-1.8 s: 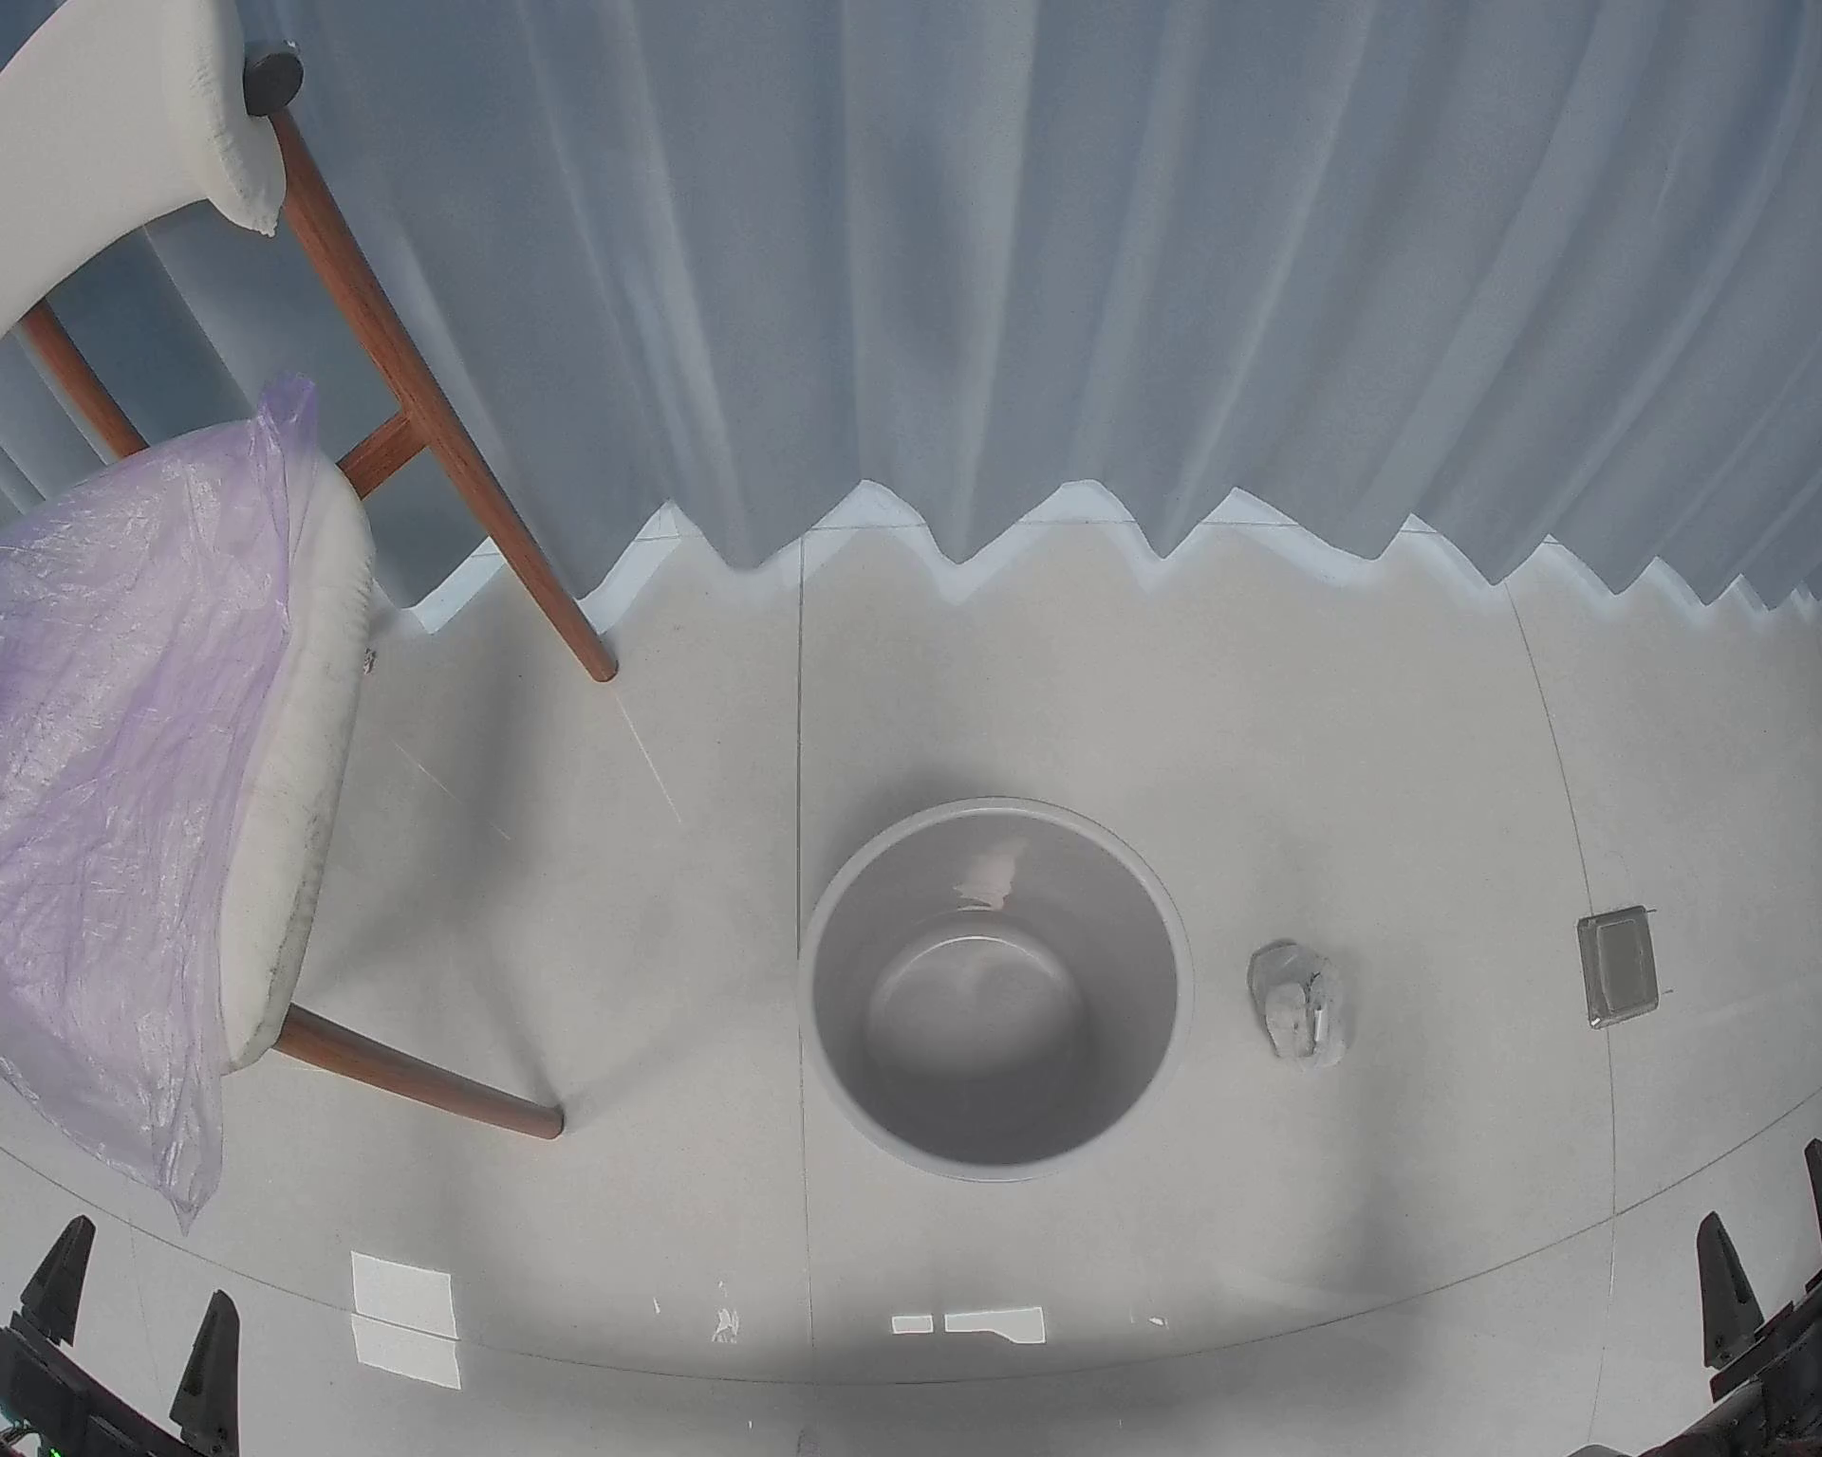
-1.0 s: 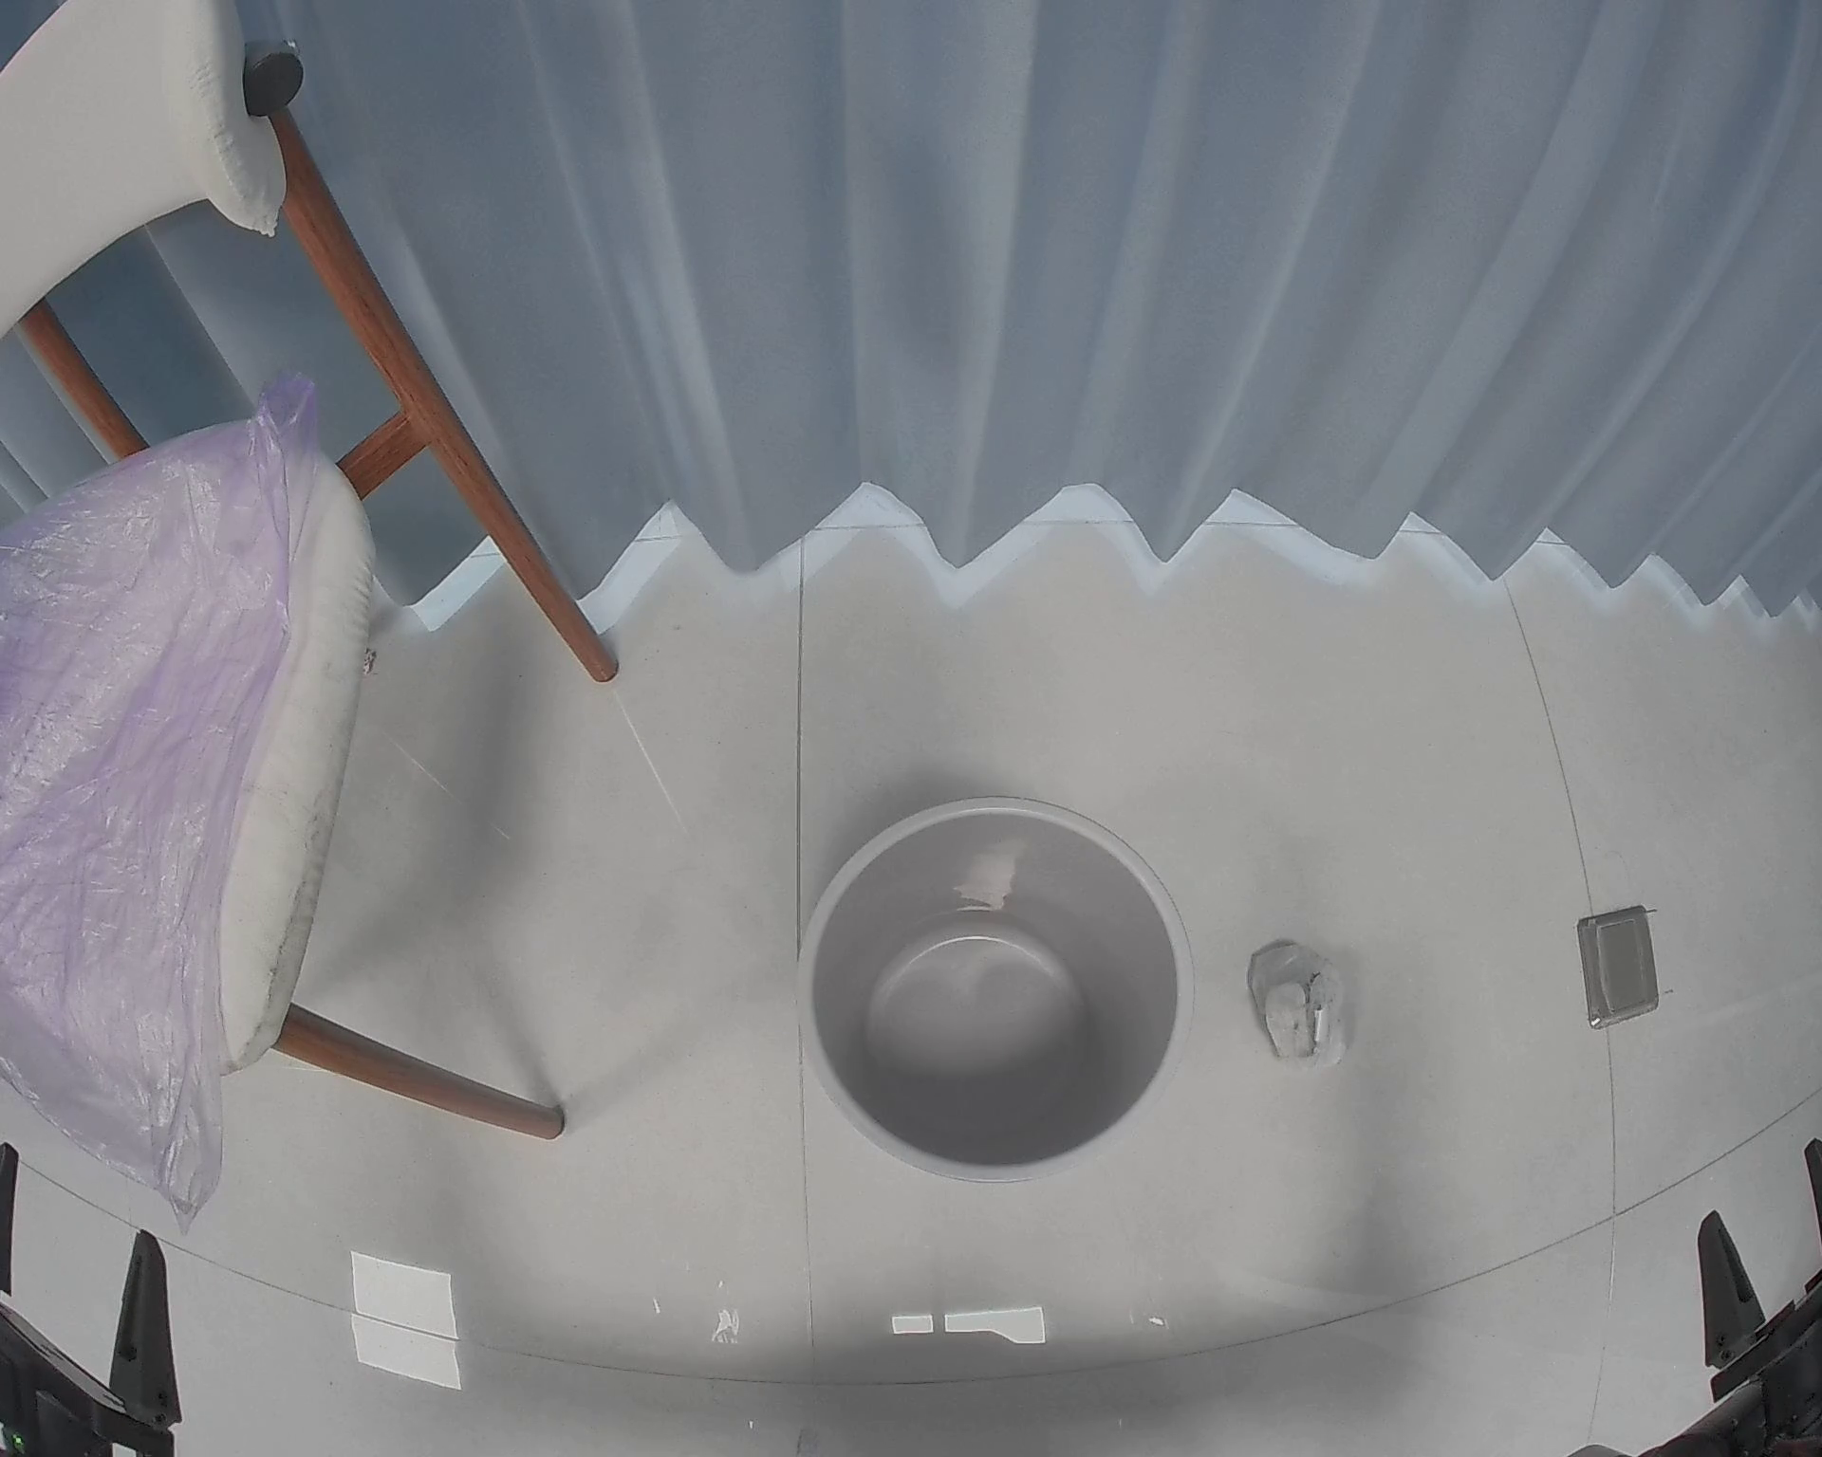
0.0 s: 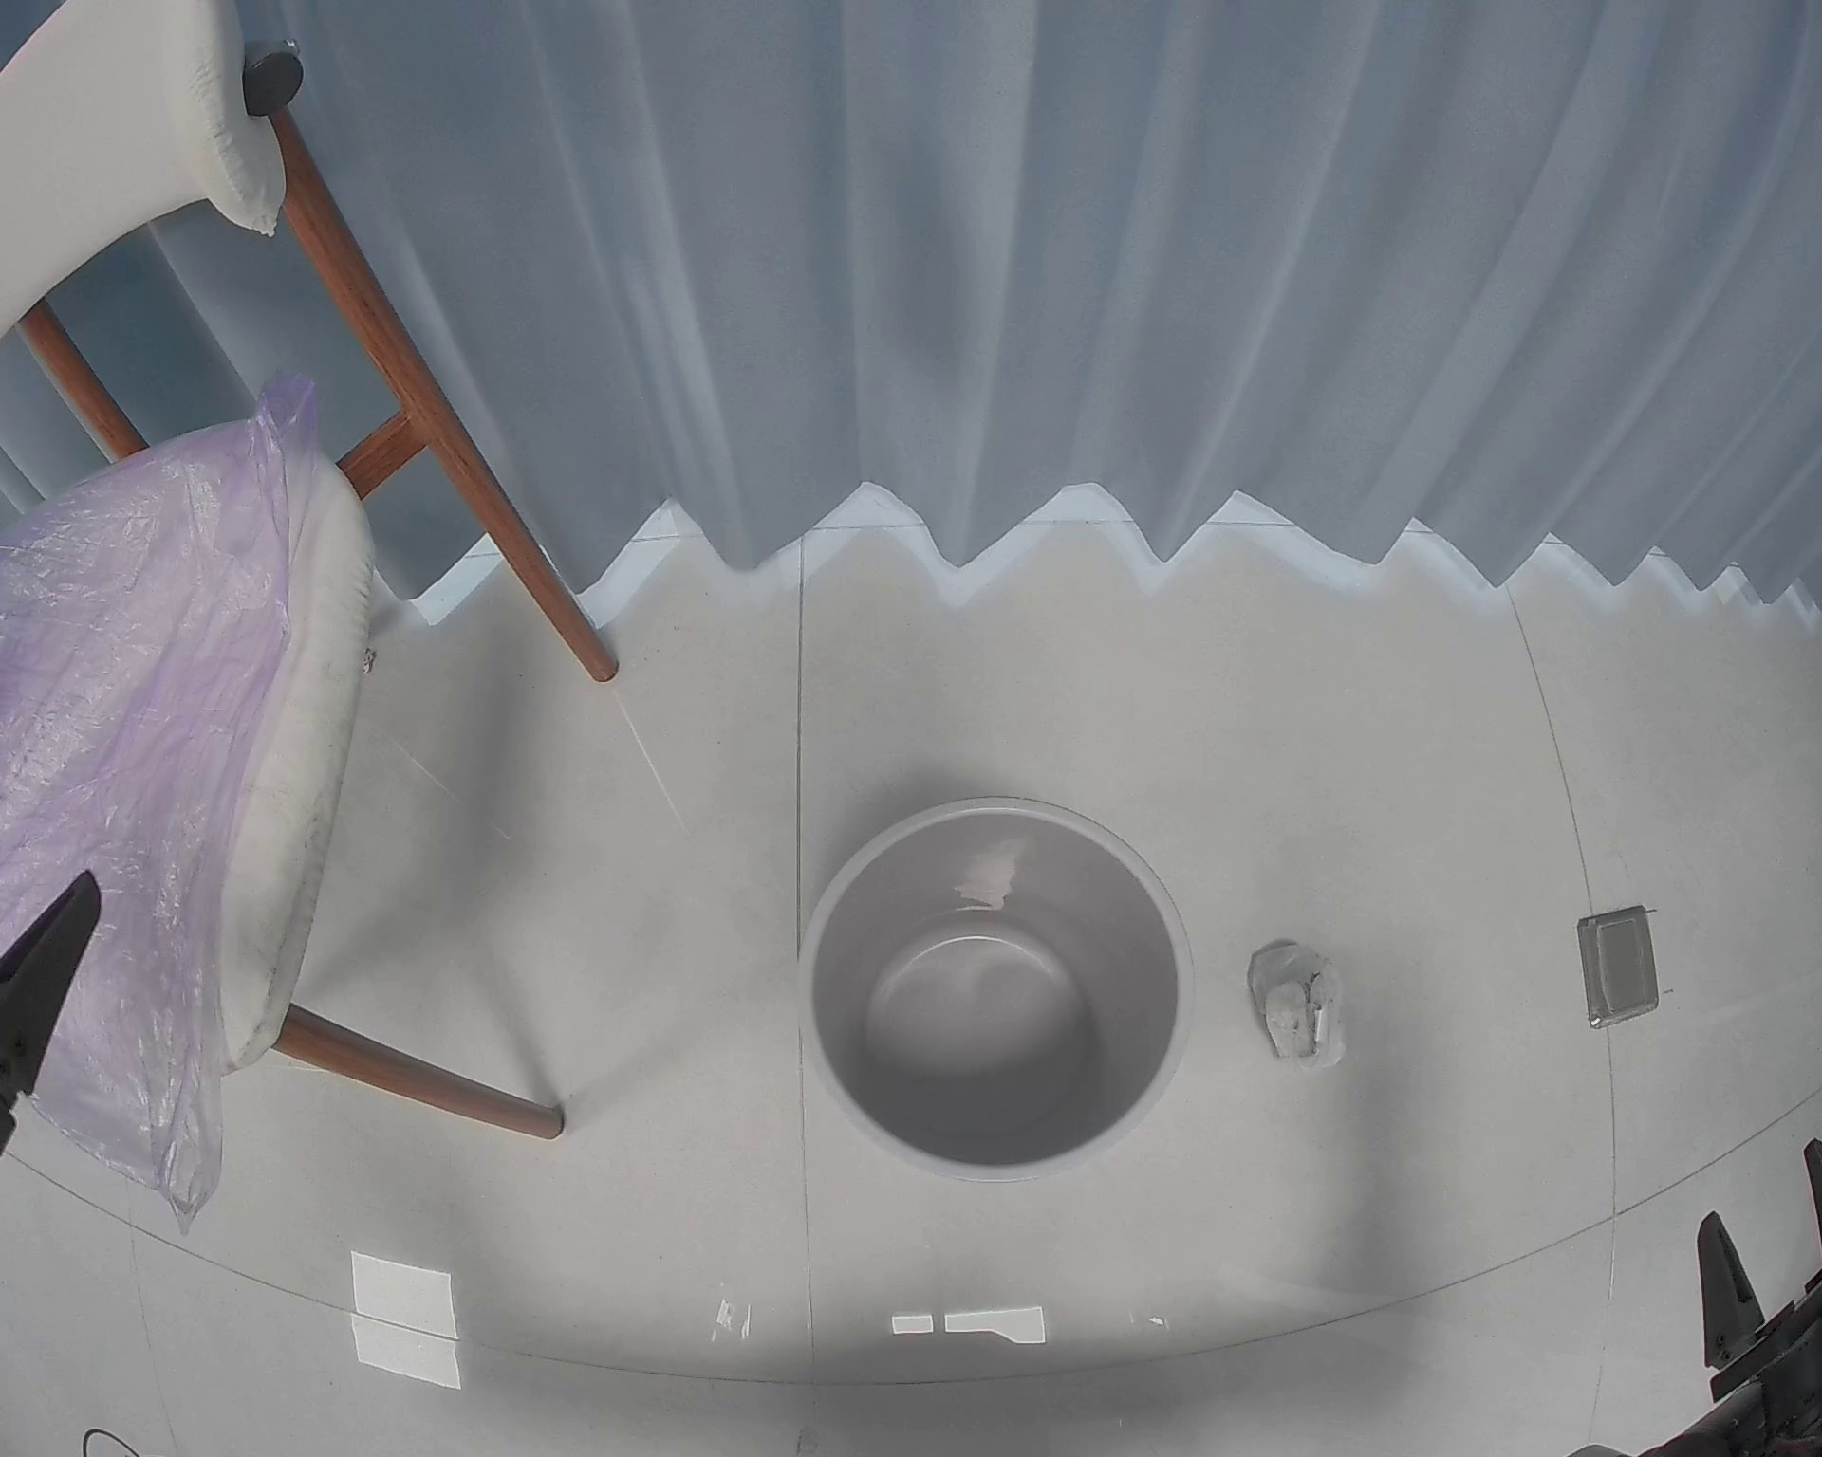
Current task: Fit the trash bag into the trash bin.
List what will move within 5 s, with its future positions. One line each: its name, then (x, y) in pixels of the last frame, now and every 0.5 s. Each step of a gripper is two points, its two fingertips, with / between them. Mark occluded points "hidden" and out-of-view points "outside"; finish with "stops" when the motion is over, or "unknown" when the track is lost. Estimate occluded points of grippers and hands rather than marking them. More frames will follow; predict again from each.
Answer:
robot's left gripper: outside/(85, 884) (38, 748)/(162, 790) (82, 687)/(212, 713) (151, 725)/(282, 759) (201, 735)/(260, 748) (240, 717)/(248, 716) (223, 677)/(229, 675) (183, 667)/(189, 665) (136, 634)/(207, 648) (187, 671)/(329, 714) (199, 727)/(310, 759)

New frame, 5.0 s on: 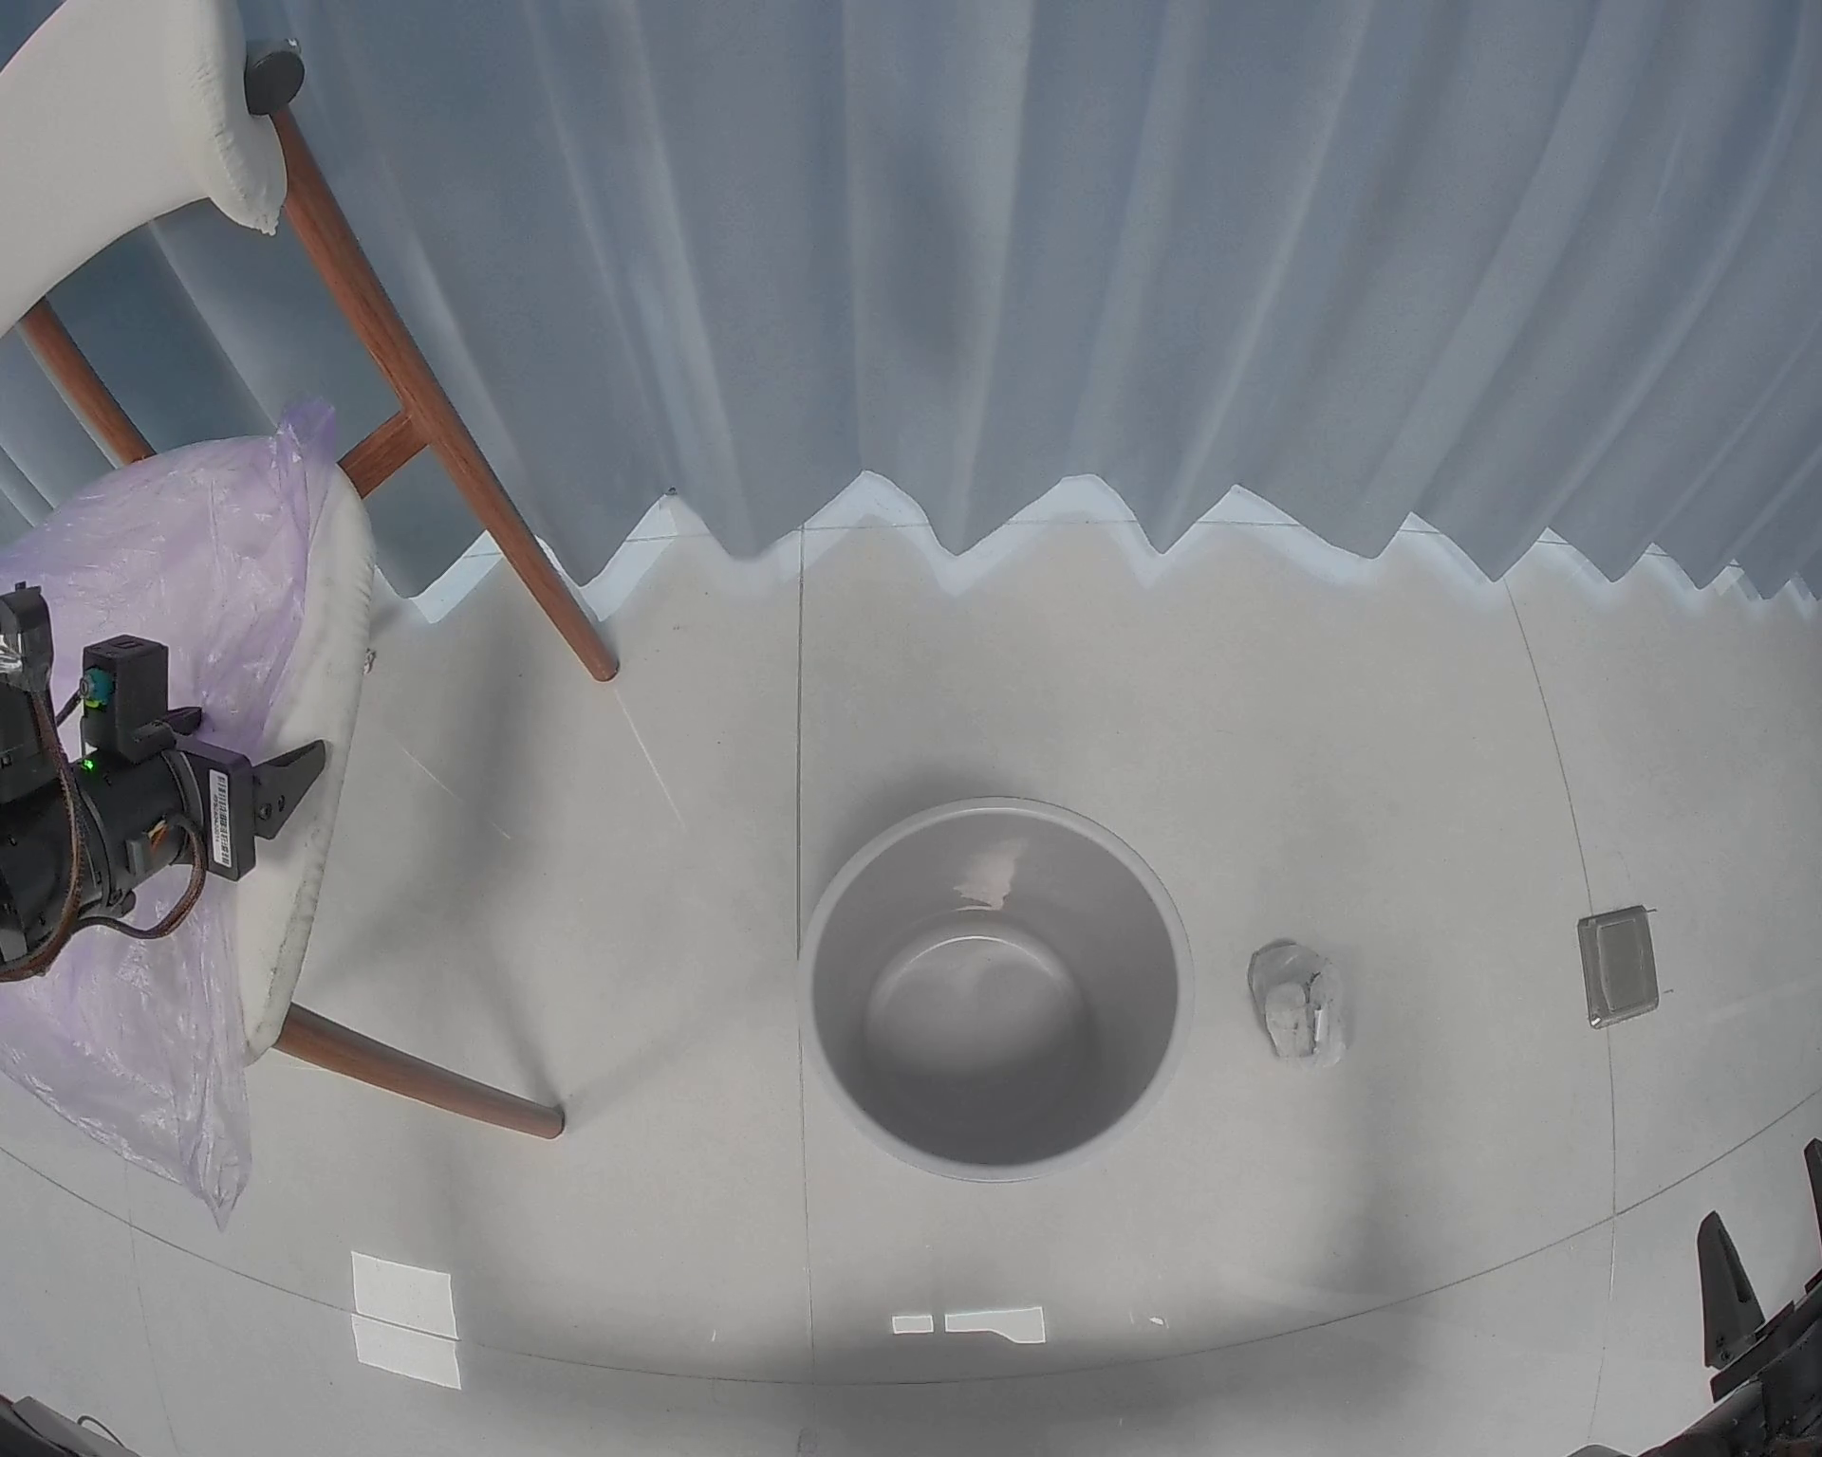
purple plastic trash bag: (125, 800) (137, 800) (148, 803) (148, 803) (148, 803) (148, 803) (148, 803) (148, 803) (153, 806) (164, 814) (164, 817)
robot's left gripper: (199, 727)/(310, 759) (253, 755)/(275, 754) (279, 763)/(290, 753) (290, 673)/(295, 666) (443, 631)/(445, 626) (418, 575)/(420, 570) (311, 629)/(390, 545) (276, 549)/(431, 559) (217, 654)/(366, 694) (303, 672)/(321, 674) (349, 630)/(360, 623)

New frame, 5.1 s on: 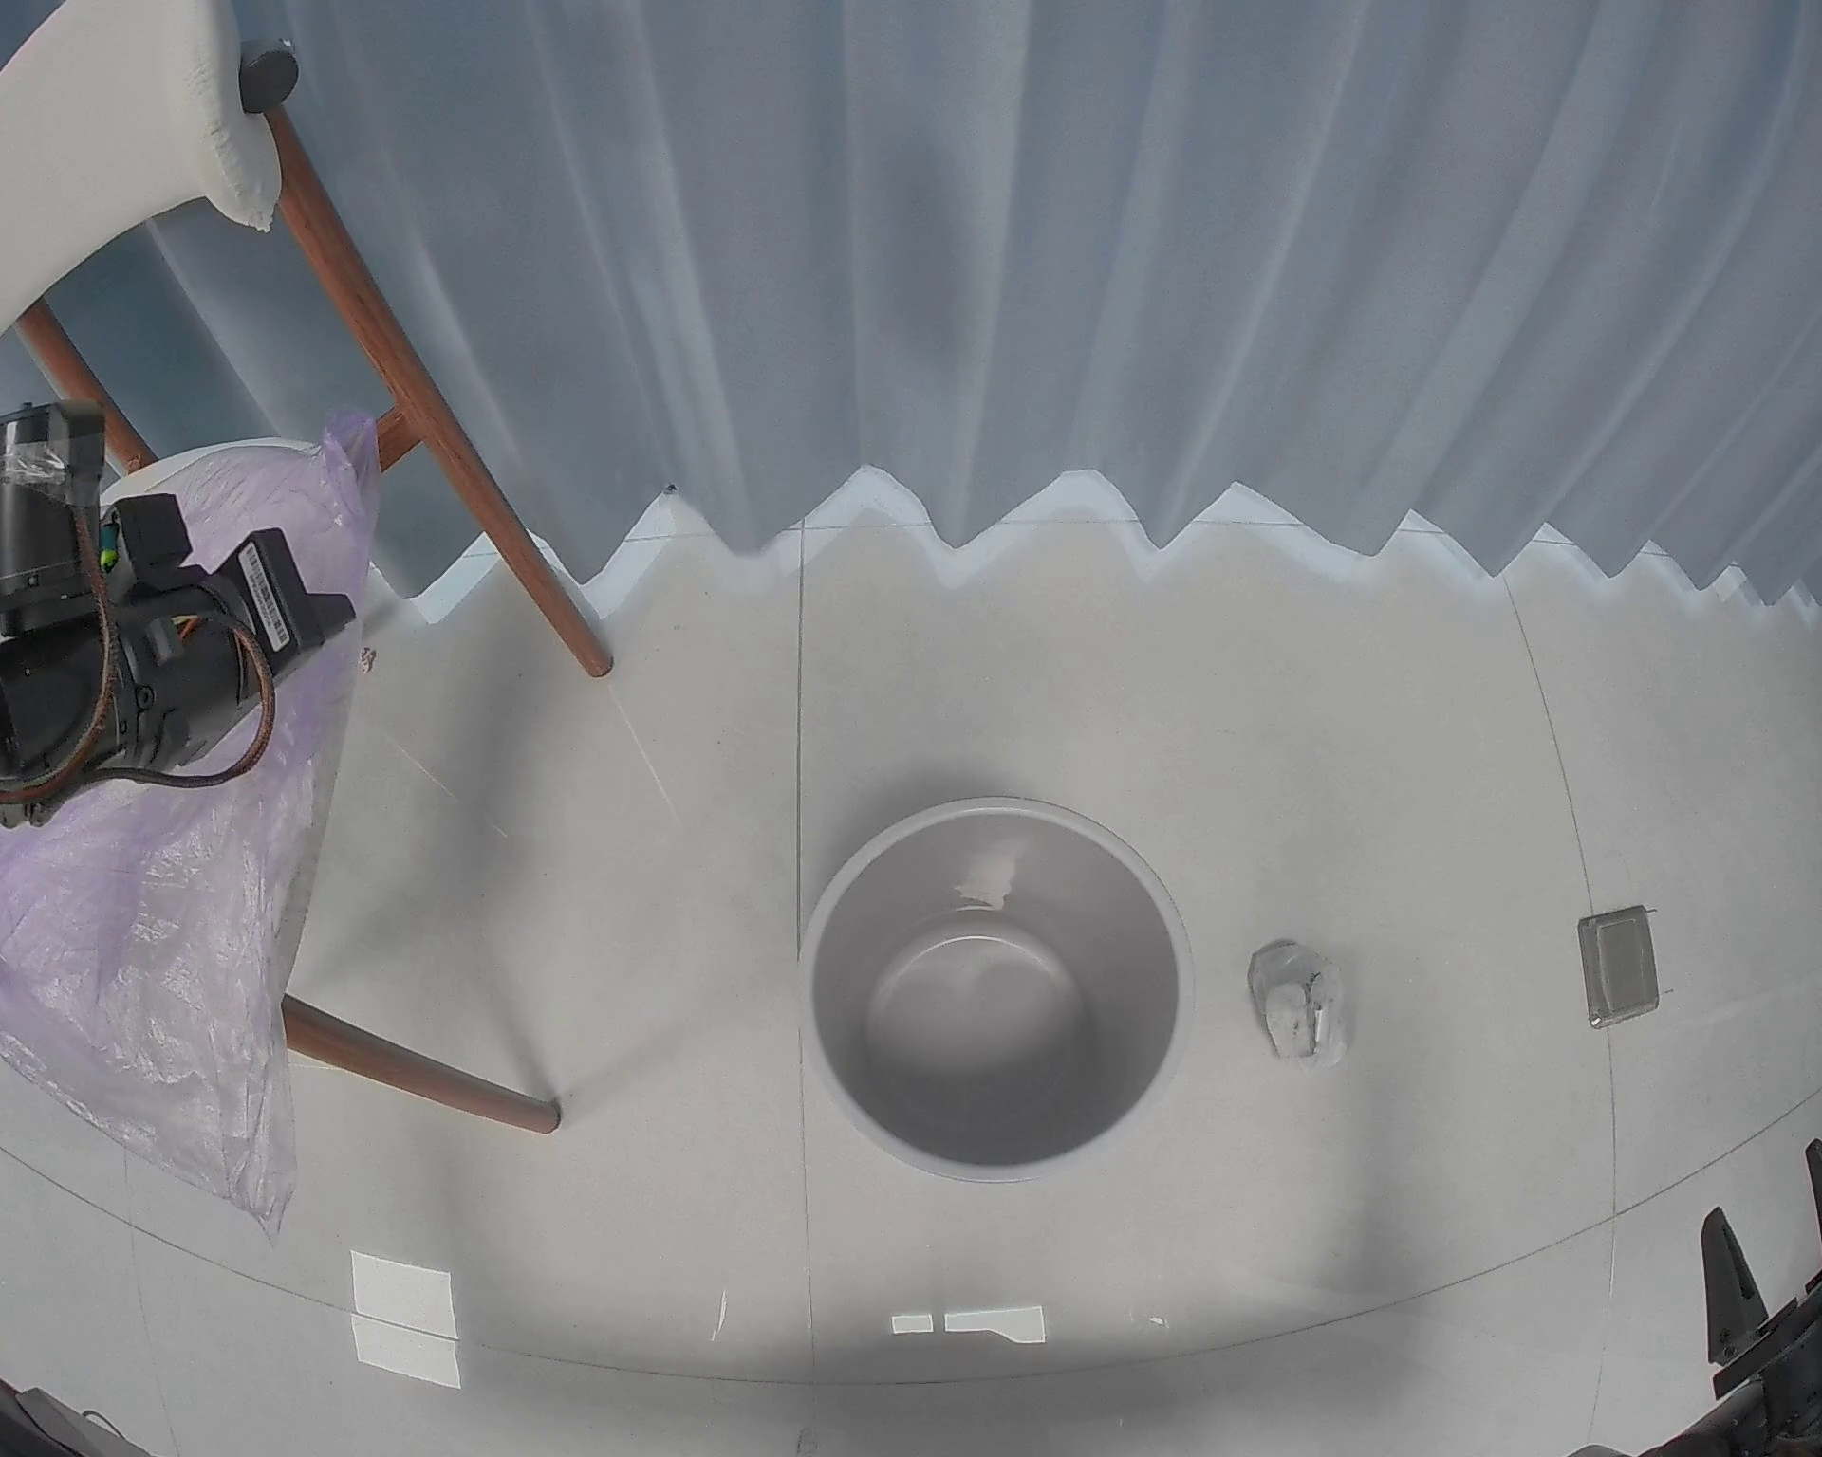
purple plastic trash bag: (162, 817) (162, 817) (162, 817) (162, 817) (162, 817) (172, 815) (191, 814) (205, 825) (216, 794) (276, 817) (336, 840)
robot's left gripper: (340, 618)/(350, 610) (308, 580)/(313, 571) (281, 619)/(287, 614) (287, 651)/(317, 660) (245, 656)/(412, 726) (305, 695)/(313, 698) (354, 665)/(362, 663) (318, 590)/(322, 582) (287, 488)/(288, 479) (335, 517)/(335, 506) (417, 513)/(417, 502)

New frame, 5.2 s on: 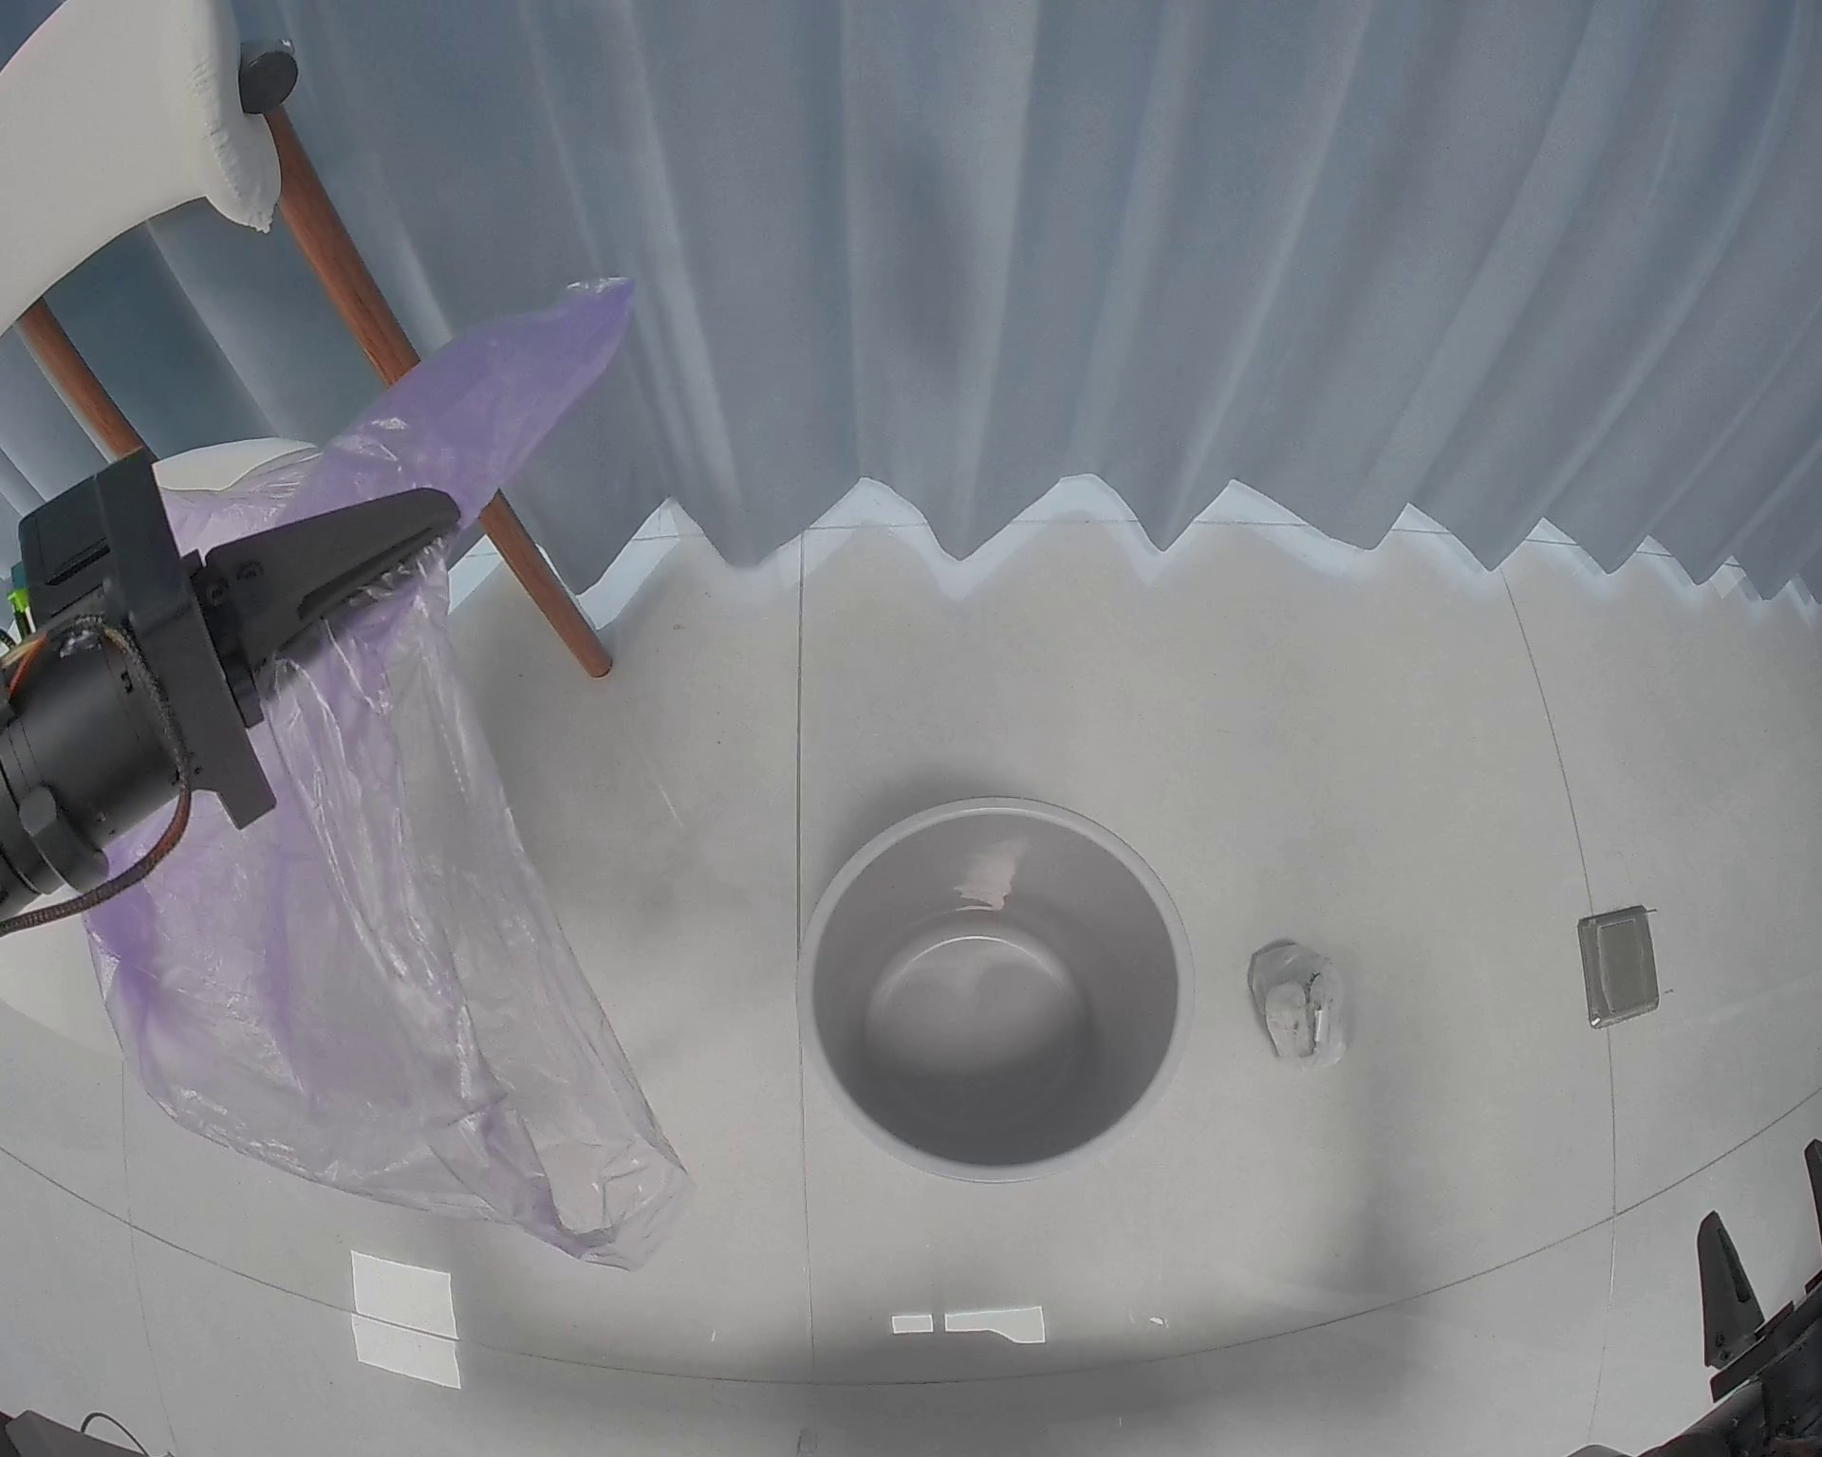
purple plastic trash bag: (359, 848) (434, 882) (501, 895) (565, 899) (623, 890) (733, 844) (854, 800) (941, 848) (934, 919) (907, 943) (962, 962)
robot's left gripper: (442, 516)/(442, 505) (528, 548)/(527, 536) (602, 548)/(601, 534) (701, 557)/(699, 541) (778, 528)/(777, 511) (880, 517)/(883, 498) (991, 513)/(996, 495) (1094, 541)/(1101, 524) (950, 647)/(955, 637) (944, 684)/(950, 678) (1070, 734)/(1076, 729)

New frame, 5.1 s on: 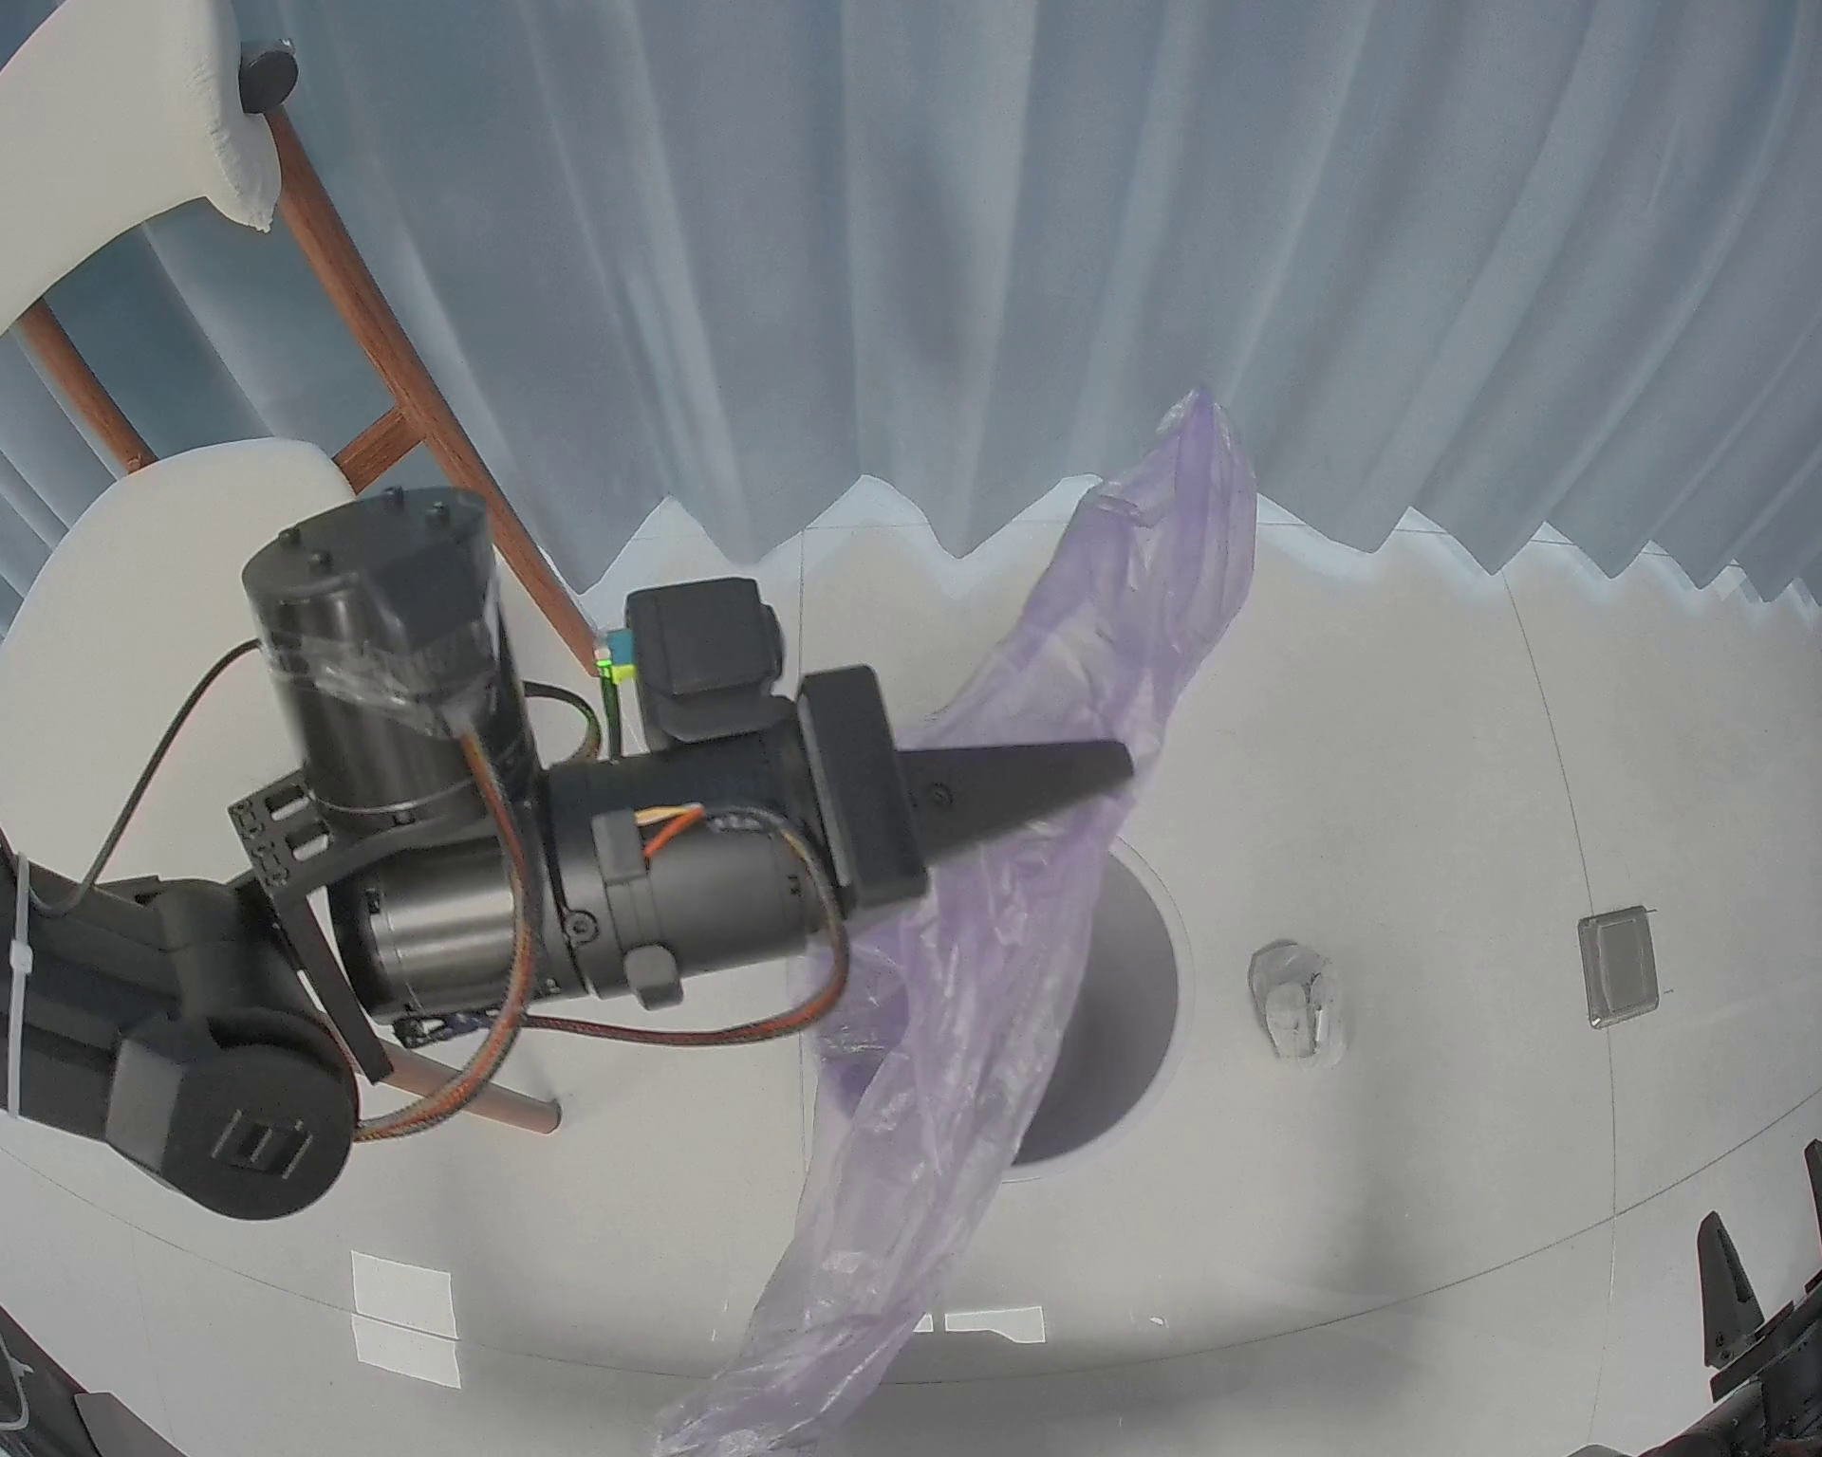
purple plastic trash bag: (976, 968) (1044, 993) (1046, 991) (1041, 1005) (1042, 1015) (1047, 1017) (1051, 1015) (1048, 1010) (1042, 1017) (1034, 1034) (1032, 1046)
robot's left gripper: (1116, 765)/(1123, 761) (1200, 906)/(1208, 902) (1072, 889)/(1079, 886) (1156, 779)/(1165, 775) (1197, 862)/(1207, 861) (1187, 895)/(1197, 895) (1186, 863)/(1197, 863) (1185, 861)/(1195, 861) (1181, 850)/(1192, 849) stops
robot's right gripper: (1714, 1221)/(1810, 1155) (1714, 1221)/(1810, 1155) (1712, 1222)/(1809, 1155) (1733, 1204)/(1820, 1142) (1703, 1093)/(1748, 1089) (1502, 1039)/(1576, 1062) (1384, 952)/(1444, 974) (1292, 837)/(1297, 838) (1178, 818)/(1183, 817) (1107, 886)/(1110, 884) (1185, 1110)/(1187, 1106)

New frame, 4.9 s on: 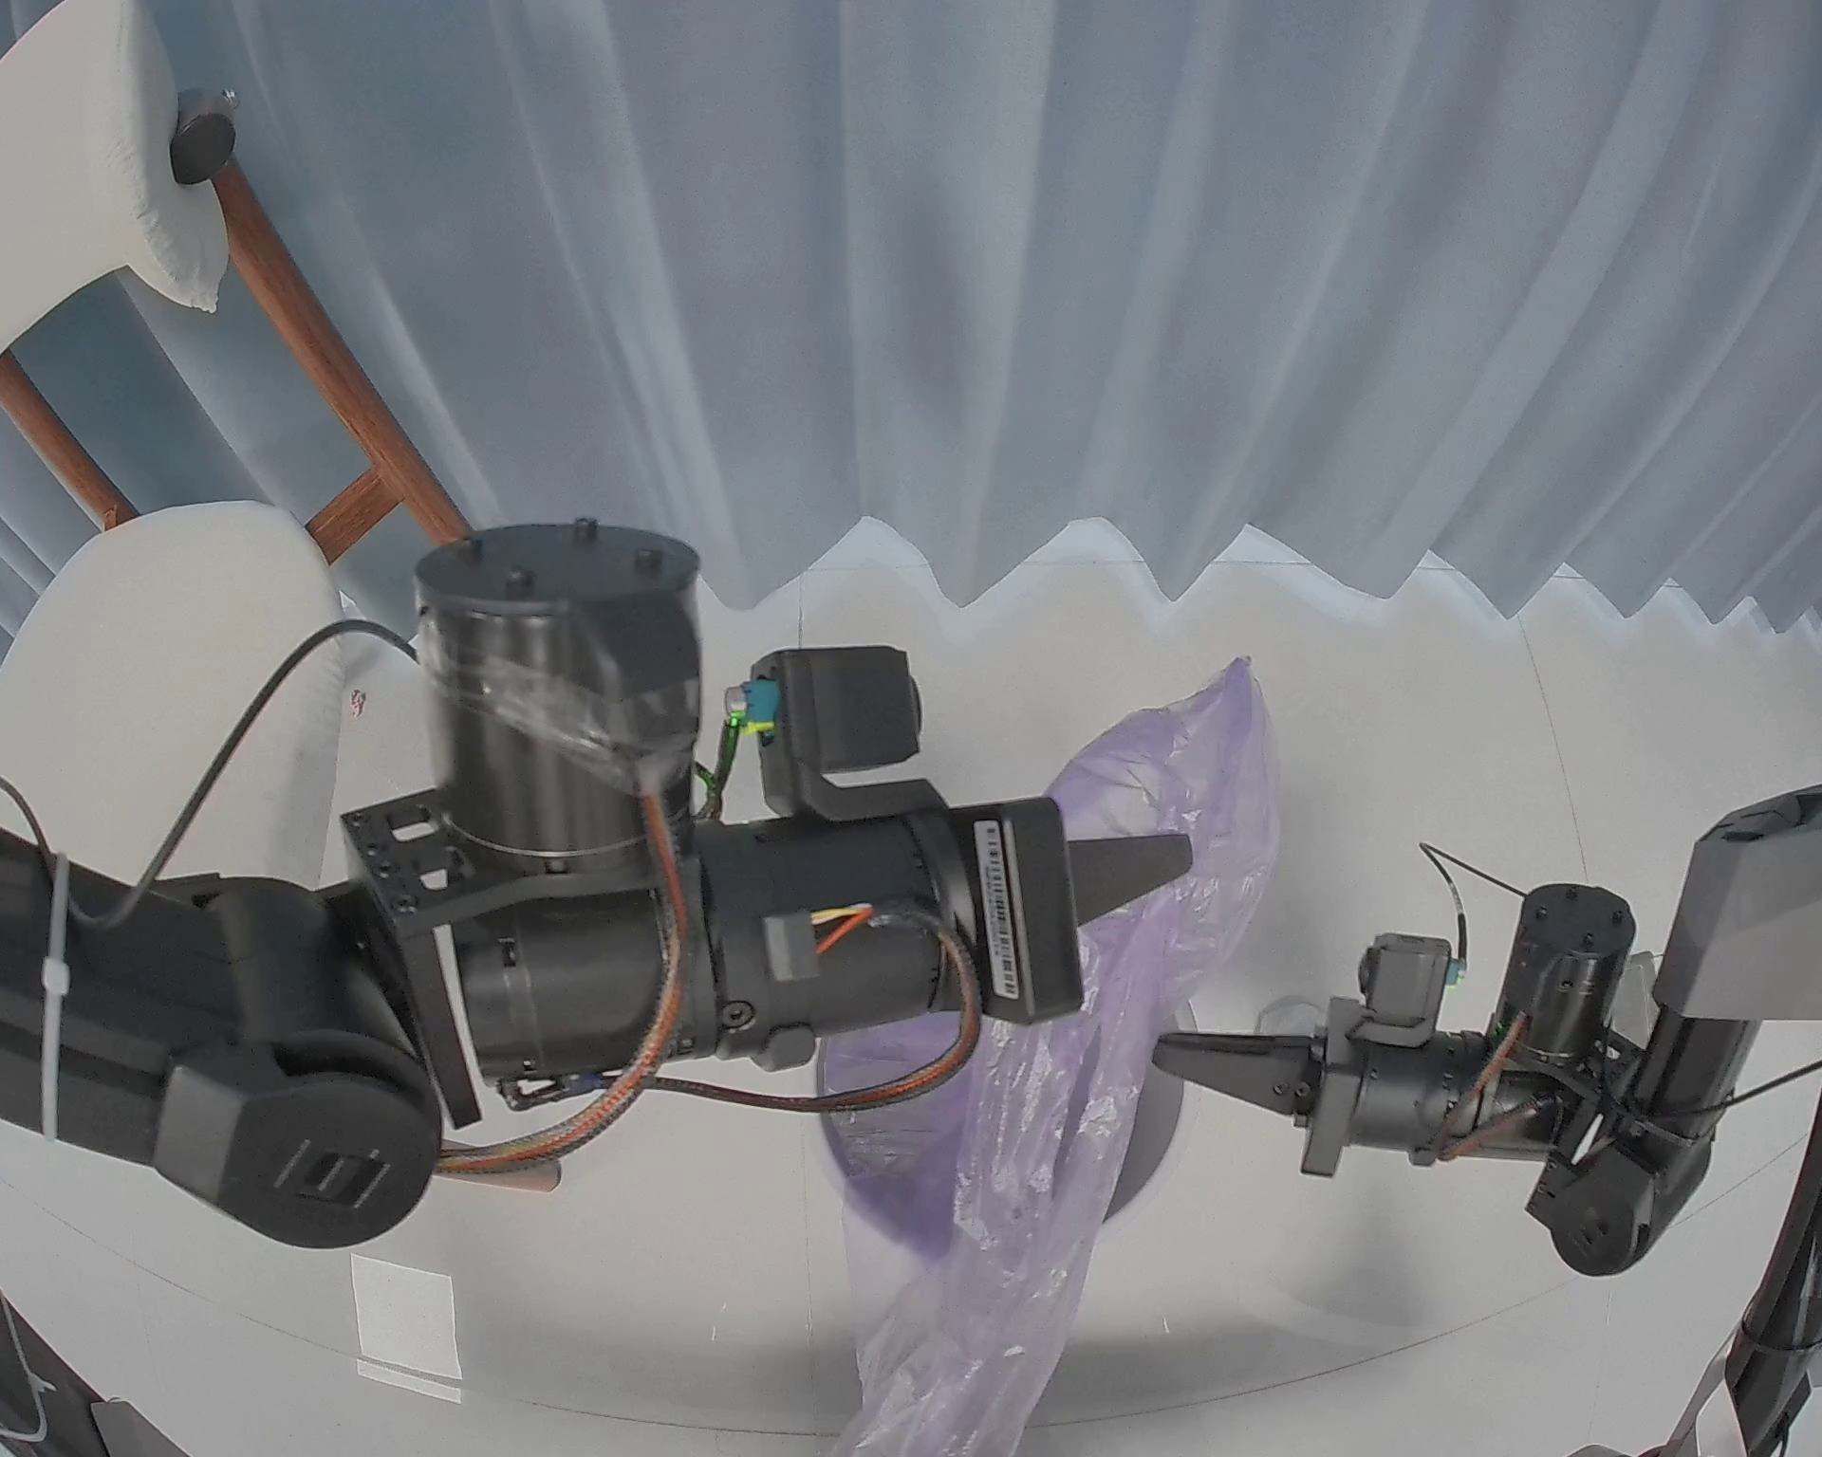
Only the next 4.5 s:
purple plastic trash bag: (1028, 1047) (1049, 1040) (1040, 1021) (1036, 1005) (1070, 1029) (1100, 1061) (1080, 1087) (1059, 1108) (1047, 1109) (1040, 1098)
robot's left gripper: (1176, 850)/(1186, 849) (1184, 790)/(1193, 789) (1080, 679)/(1088, 677) (1081, 672)/(1089, 670) (1146, 777)/(1155, 776) (1080, 891)/(1088, 891) (1057, 1008)/(1065, 1009) (1073, 1154)/(1081, 1157) (998, 1199)/(1006, 1205) (1017, 1162)/(1025, 1168)
robot's right gripper: (1165, 1059)/(1168, 1056) (1199, 1235)/(1203, 1230) (1087, 1415)/(1089, 1408) (960, 1238)/(965, 1233) (979, 1075)/(985, 1073) (1149, 1211)/(1155, 1208) (1388, 1102)/(1393, 1103) (1372, 970)/(1376, 974) (1328, 856)/(1414, 958) (1229, 972)/(1356, 1007)

